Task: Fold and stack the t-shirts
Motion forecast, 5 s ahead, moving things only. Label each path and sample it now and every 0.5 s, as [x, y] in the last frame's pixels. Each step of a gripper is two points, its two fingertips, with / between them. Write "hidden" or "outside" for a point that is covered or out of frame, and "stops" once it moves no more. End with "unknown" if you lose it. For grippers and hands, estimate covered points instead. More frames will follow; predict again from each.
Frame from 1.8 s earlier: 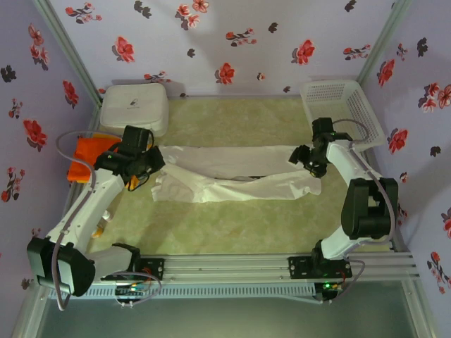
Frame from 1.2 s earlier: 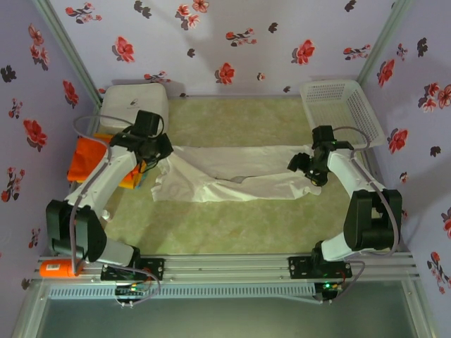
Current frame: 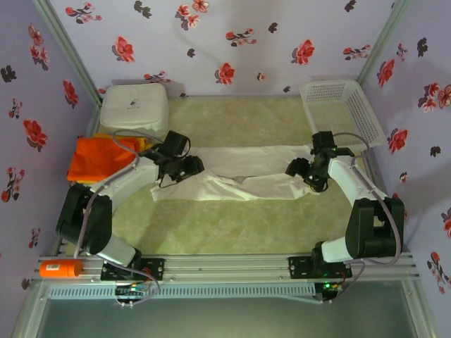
white t-shirt: [235, 173] [235, 173] [235, 173] [235, 173] [235, 173] [235, 173] [237, 172] [239, 171] [235, 177] [231, 183] [228, 189]
robot's left gripper: [189, 174]/[200, 169] [196, 181]/[204, 176] [202, 176]/[202, 176] [211, 156]/[211, 156] [205, 160]/[215, 157] [178, 192]/[189, 188] [174, 194]/[184, 190] [180, 181]/[189, 179] [194, 159]/[201, 158] [203, 145]/[210, 145] [185, 144]/[196, 143]
robot's right gripper: [290, 175]/[307, 185] [288, 174]/[305, 185] [288, 175]/[305, 186] [288, 176]/[305, 186] [288, 173]/[309, 185] [279, 155]/[290, 160] [276, 163]/[285, 165] [269, 171]/[278, 173] [250, 196]/[260, 198] [219, 210]/[230, 212] [233, 169]/[248, 170]

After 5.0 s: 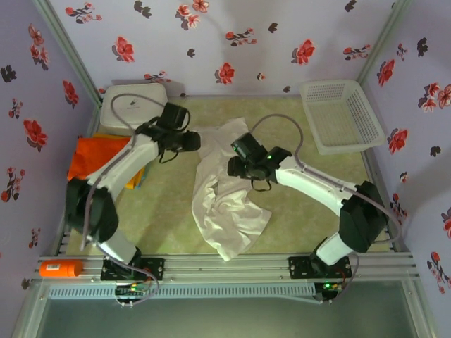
white t-shirt: [228, 189] [228, 189] [232, 178] [237, 171] [242, 166] [242, 166] [242, 167] [243, 169] stops
robot's left gripper: [186, 144]/[196, 143] [170, 187]/[180, 184] [175, 208]/[185, 205] [187, 213]/[197, 209] [197, 215]/[207, 211] [202, 218]/[209, 215] [206, 220]/[209, 218] [203, 224]/[205, 223] [198, 236]/[207, 230] [195, 234]/[200, 230] [184, 235]/[189, 232]
robot's right gripper: [233, 169]/[248, 171] [217, 156]/[230, 155] [223, 141]/[234, 141] [232, 126]/[248, 128] [248, 152]/[266, 156] [266, 210]/[276, 215] [259, 222]/[262, 224] [269, 228]/[276, 234] [267, 232]/[278, 242] [262, 228]/[273, 238] [258, 226]/[270, 236]

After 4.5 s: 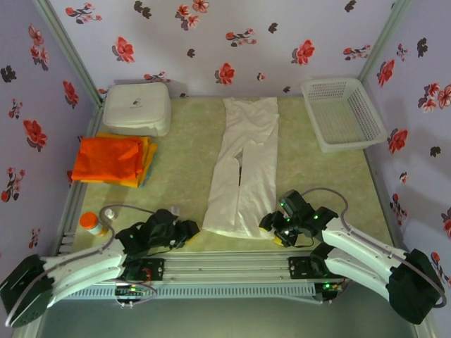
white t-shirt: [245, 171] [245, 171] [245, 171] [245, 171] [245, 171] [245, 171] [245, 171] [245, 171] [245, 170] [246, 164] [248, 155]
robot's left gripper: [195, 234]/[200, 229] [184, 235]/[189, 232] [187, 225]/[193, 222] [192, 200]/[198, 198] [193, 185]/[200, 183] [195, 176]/[205, 174] [196, 181]/[209, 180] [202, 221]/[214, 219] [209, 221]/[217, 220] [219, 229]/[220, 229] [229, 189]/[229, 189]
robot's right gripper: [262, 228]/[273, 238] [258, 226]/[270, 236] [261, 223]/[275, 235] [265, 222]/[279, 234] [267, 222]/[282, 234] [271, 224]/[286, 235] [272, 222]/[289, 233] [265, 222]/[278, 230] [264, 228]/[271, 232] [274, 230]/[274, 230] [281, 205]/[281, 205]

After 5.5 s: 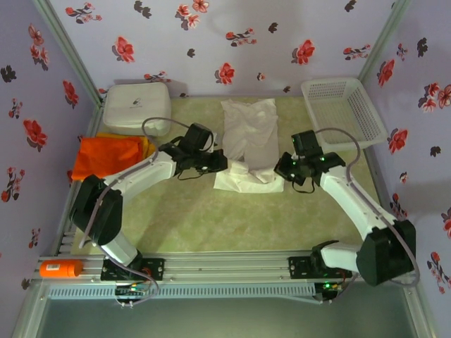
white t-shirt: [249, 147] [249, 145] [249, 143] [249, 143] [249, 143] [249, 143] [249, 143] [248, 144] [245, 153] [245, 167] [246, 163]
robot's left gripper: [226, 166]/[227, 166] [227, 151]/[227, 151] [224, 150]/[224, 150] [218, 139]/[229, 137] [202, 168]/[214, 164] [210, 183]/[221, 179] [217, 178]/[224, 175] [220, 176]/[220, 176] [215, 187]/[215, 187] [216, 208]/[216, 208] [220, 183]/[220, 183]
robot's right gripper: [278, 171]/[278, 171] [276, 150]/[276, 150] [272, 147]/[272, 147] [266, 137]/[281, 148] [275, 167]/[289, 177] [272, 179]/[284, 188] [271, 179]/[279, 184] [274, 180]/[274, 180] [273, 189]/[273, 189] [278, 207]/[278, 207] [277, 184]/[277, 184]

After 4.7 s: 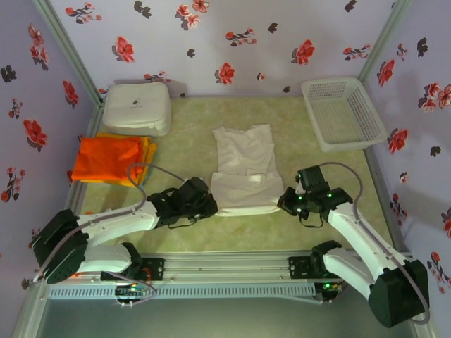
white t-shirt: [246, 172] [246, 157] [247, 154] [246, 151] [245, 151] [245, 151] [245, 152] [244, 152] [245, 152] stops
robot's left gripper: [216, 207]/[216, 207] [219, 174]/[219, 174] [216, 154]/[216, 154] [216, 141]/[216, 141] [212, 136]/[218, 132] [208, 125]/[216, 120] [238, 155]/[245, 150] [224, 167]/[230, 162] [216, 150]/[223, 147] [230, 130]/[237, 127] [223, 132]/[230, 130]
robot's right gripper: [279, 205]/[279, 205] [278, 172]/[278, 172] [279, 154]/[279, 154] [276, 140]/[276, 140] [271, 135]/[273, 137] [268, 120]/[278, 133] [253, 142]/[261, 157] [254, 148]/[261, 164] [258, 140]/[267, 154] [255, 121]/[265, 134] [259, 124]/[267, 137]

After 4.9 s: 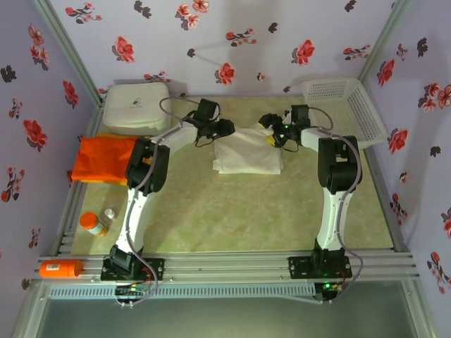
white t-shirt: [248, 150] [248, 150] [248, 150] [248, 150] [248, 150] [248, 150] [248, 151] [237, 154] [207, 162] [174, 166] [156, 165]
robot's left gripper: [225, 132]/[232, 130] [210, 135]/[222, 131] [206, 146]/[221, 143] [213, 147]/[227, 144] [218, 149]/[231, 146] [225, 152]/[231, 150] [229, 151]/[230, 151] [215, 152]/[217, 152] [185, 153]/[187, 153] [164, 155]/[165, 155] [145, 143]/[147, 143]
robot's right gripper: [259, 124]/[267, 137] [260, 121]/[268, 134] [265, 131]/[277, 144] [267, 145]/[280, 158] [267, 147]/[279, 160] [269, 151]/[281, 164] [272, 153]/[284, 166] [273, 154]/[285, 167] [274, 159]/[286, 172] [273, 156]/[285, 169] [270, 157]/[282, 170]

